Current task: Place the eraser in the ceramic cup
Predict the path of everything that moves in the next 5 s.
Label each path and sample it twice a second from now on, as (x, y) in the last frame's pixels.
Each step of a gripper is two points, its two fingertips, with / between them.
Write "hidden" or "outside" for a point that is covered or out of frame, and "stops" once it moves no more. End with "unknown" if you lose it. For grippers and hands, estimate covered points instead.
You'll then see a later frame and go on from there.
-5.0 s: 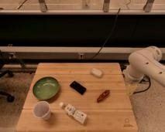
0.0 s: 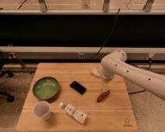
robot's right gripper: (104, 92)/(98, 76) (99, 92)/(92, 76) (94, 92)/(89, 77) (92, 92)/(86, 77) (90, 92)/(84, 77) (88, 92)/(82, 78) (87, 92)/(81, 79) (86, 93)/(79, 80) (85, 93)/(77, 81) (85, 93)/(75, 82) (85, 93)/(75, 83)

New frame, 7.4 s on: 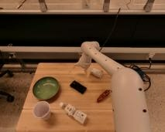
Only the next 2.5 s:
robot's right gripper: (86, 79)/(74, 71) (88, 85)/(74, 78) (88, 85)/(73, 82) (88, 87)/(72, 87) (86, 88)/(70, 90) (84, 88)/(70, 90)

